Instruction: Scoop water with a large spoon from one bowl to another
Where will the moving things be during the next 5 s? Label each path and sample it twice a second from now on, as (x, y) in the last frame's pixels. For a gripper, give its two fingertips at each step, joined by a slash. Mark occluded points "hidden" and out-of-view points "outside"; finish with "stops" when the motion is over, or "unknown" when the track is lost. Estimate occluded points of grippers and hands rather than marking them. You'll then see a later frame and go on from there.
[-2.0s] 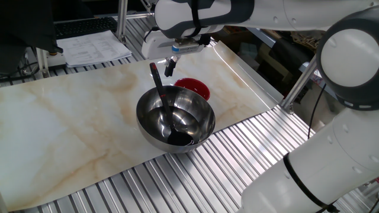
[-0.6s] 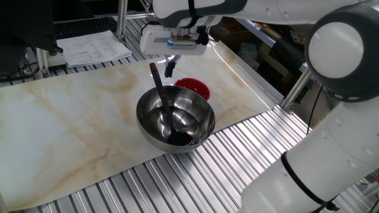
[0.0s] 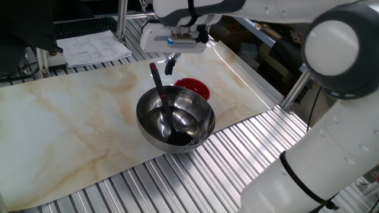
gripper: (168, 75)/(168, 75) (170, 68)/(170, 68) (170, 68)/(170, 68) (170, 68)/(170, 68) (169, 68)/(169, 68) (169, 69)/(169, 69) (166, 71)/(166, 71) (163, 74)/(163, 74) stops

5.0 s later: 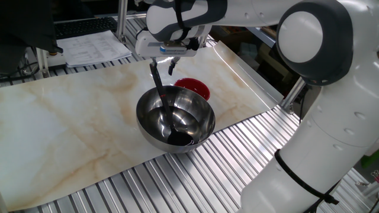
gripper: (162, 75)/(162, 75) (162, 75)/(162, 75) (172, 75)/(150, 75) (170, 75)/(148, 76) (169, 79)/(148, 80) (169, 82)/(148, 84) (170, 89)/(150, 90) (172, 93)/(151, 94) (172, 94)/(151, 96) stops

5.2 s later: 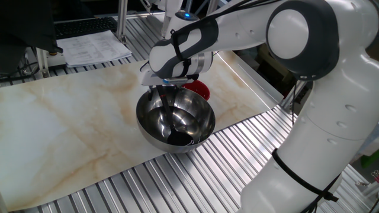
black ladle: (170, 109) (170, 109) (170, 109) (169, 110) (169, 111) (169, 111) (170, 110) (170, 110) (170, 107) (171, 103) (172, 100)
gripper: (171, 97)/(151, 99) (171, 98)/(151, 100) (171, 98)/(151, 100) (171, 98)/(151, 100) (171, 98)/(151, 100) (171, 98)/(151, 100) (171, 98)/(151, 100) (164, 99)/(159, 99) (166, 91)/(161, 92) (168, 84)/(163, 84) (167, 81)/(162, 82)

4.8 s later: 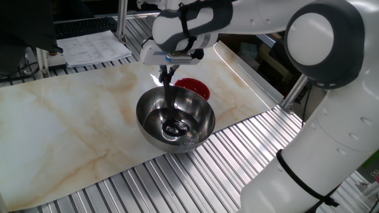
black ladle: (172, 100) (172, 99) (172, 98) (171, 94) (171, 87) (172, 84) (175, 80) (178, 74) (181, 69) (182, 65) (184, 62)
gripper: (167, 81)/(162, 82) (167, 82)/(162, 82) (167, 80)/(162, 80) (167, 78)/(162, 77) (168, 69)/(163, 69) (168, 70)/(164, 69) (172, 61)/(167, 61) (175, 55)/(170, 55) (176, 52)/(171, 52) (178, 47)/(173, 47) (179, 45)/(174, 45)

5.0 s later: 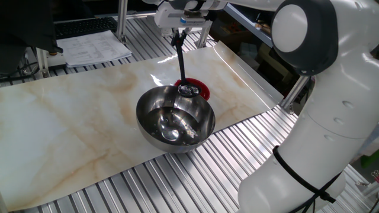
black ladle: (184, 62) (185, 60) (185, 60) (185, 60) (185, 60) (182, 60) (182, 59) (182, 56) (183, 53) (184, 50) (185, 47)
gripper: (179, 45)/(174, 45) (180, 43)/(176, 43) (179, 43)/(175, 43) (179, 43)/(175, 43) (179, 43)/(175, 43) (179, 43)/(175, 42) (179, 42)/(175, 42) (179, 41)/(175, 41) (179, 31)/(174, 31) (181, 28)/(177, 28) (181, 29)/(177, 29)

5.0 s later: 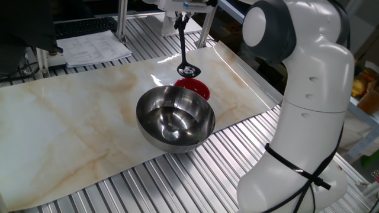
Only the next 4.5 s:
black ladle: (185, 47) (186, 48) (188, 47) (187, 49) (187, 52) (188, 52) (188, 53) (189, 54) stops
gripper: (181, 29)/(177, 29) (182, 30)/(178, 30) (183, 30)/(179, 30) (182, 31)/(179, 31) (182, 34)/(178, 34) (182, 35)/(178, 35) stops

